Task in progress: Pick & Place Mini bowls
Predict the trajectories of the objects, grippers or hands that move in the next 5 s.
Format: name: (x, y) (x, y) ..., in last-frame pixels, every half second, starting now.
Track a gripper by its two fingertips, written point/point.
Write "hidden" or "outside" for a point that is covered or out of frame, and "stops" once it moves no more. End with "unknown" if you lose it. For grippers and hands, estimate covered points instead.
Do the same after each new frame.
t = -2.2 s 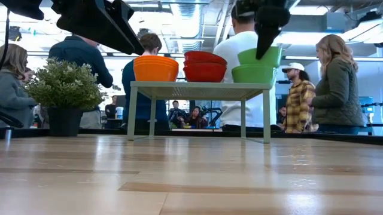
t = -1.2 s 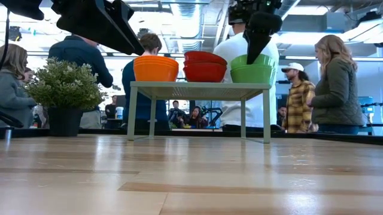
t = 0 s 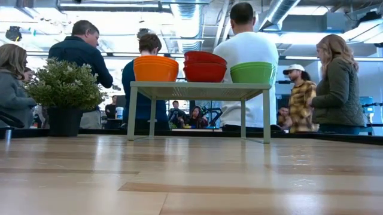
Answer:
robot's left gripper: outside (102, 9)/(101, 5) outside (90, 3)/outside (94, 15)/(90, 10) (92, 28)/(89, 25) (93, 33)/(89, 30) (95, 42)/(91, 39) (97, 50)/(93, 47) (97, 45)/(93, 42) (97, 44)/(93, 41)
robot's right gripper: outside outside/(269, 3) (290, 11)/(286, 15) (299, 25)/(295, 28) (300, 40)/(297, 43) (307, 48)/(302, 51) stops

